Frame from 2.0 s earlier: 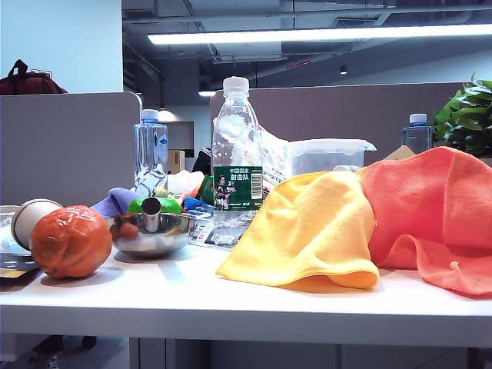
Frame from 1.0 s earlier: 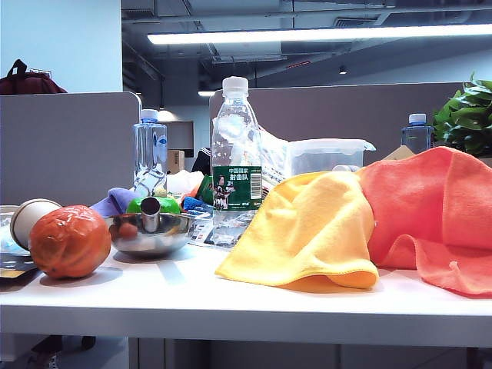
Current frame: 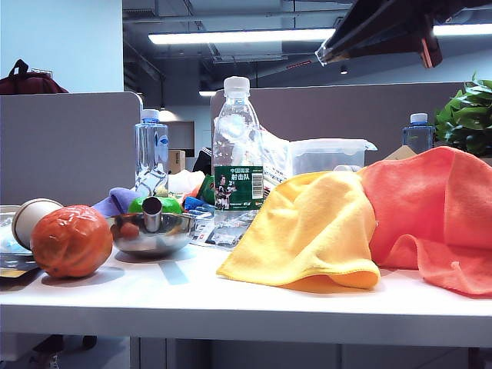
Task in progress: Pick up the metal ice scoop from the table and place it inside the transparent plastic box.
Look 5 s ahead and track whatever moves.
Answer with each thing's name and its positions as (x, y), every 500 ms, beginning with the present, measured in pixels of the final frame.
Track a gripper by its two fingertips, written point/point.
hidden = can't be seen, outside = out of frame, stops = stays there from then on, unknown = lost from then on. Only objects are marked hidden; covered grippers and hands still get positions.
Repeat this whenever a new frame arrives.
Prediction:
metal ice scoop: (151, 231) (151, 231) (151, 231) (151, 231) (151, 231) (151, 231) (151, 231) (151, 231) (151, 231) (168, 228) (180, 219)
green toy fruit: (155, 213) (155, 213) (155, 213) (155, 213) (155, 213) (155, 213) (155, 213) (155, 213) (155, 213) (177, 207) (184, 203)
robot's left gripper: outside outside outside outside outside (111, 109)/(156, 61) (102, 203)/(166, 158) (123, 231)/(181, 190) (141, 241)/(177, 214) (151, 234)/(168, 221) (158, 228)/(170, 220)
robot's right gripper: (318, 56)/(318, 56) (321, 62)/(321, 62) (322, 63)/(322, 63) (326, 63)/(326, 63) (323, 59)/(323, 59) (318, 50)/(318, 50) stops

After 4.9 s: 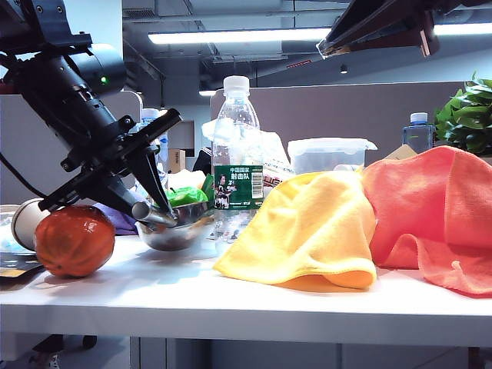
metal ice scoop: (176, 224) (203, 187) (193, 177) (215, 158) (248, 136) (294, 108) (374, 50) (441, 69) (444, 125) (461, 134) (440, 169)
water bottle with green label: (238, 167) (255, 165) (225, 228) hidden hidden hidden hidden hidden hidden hidden hidden
wrinkled red-orange fruit: (75, 241) (68, 241) (69, 241) (66, 241) (61, 241) stops
robot's left gripper: (156, 230)/(167, 222) (182, 177)/(191, 168) (145, 160)/(154, 152) (155, 139)/(163, 130) (176, 111)/(182, 101) (204, 88)/(208, 77) (268, 42)/(271, 29) (345, 56)/(349, 43) (364, 104)/(369, 94) (403, 119)/(407, 108) (394, 127)/(405, 104)
robot's right gripper: (318, 50)/(318, 50) (318, 50)/(318, 50) (318, 50)/(318, 50) (320, 53)/(320, 53) (320, 53)/(320, 53) (366, 48)/(366, 48) (451, 50)/(451, 50) outside outside outside outside

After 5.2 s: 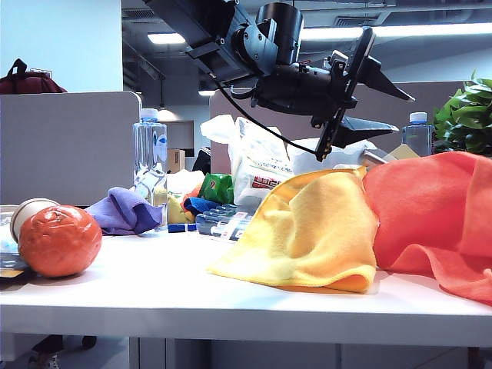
robot's left gripper: (393, 129)/(409, 99) (385, 136)/(410, 82) (357, 74)/(358, 68) (285, 48)/(287, 45) outside outside outside outside outside outside outside

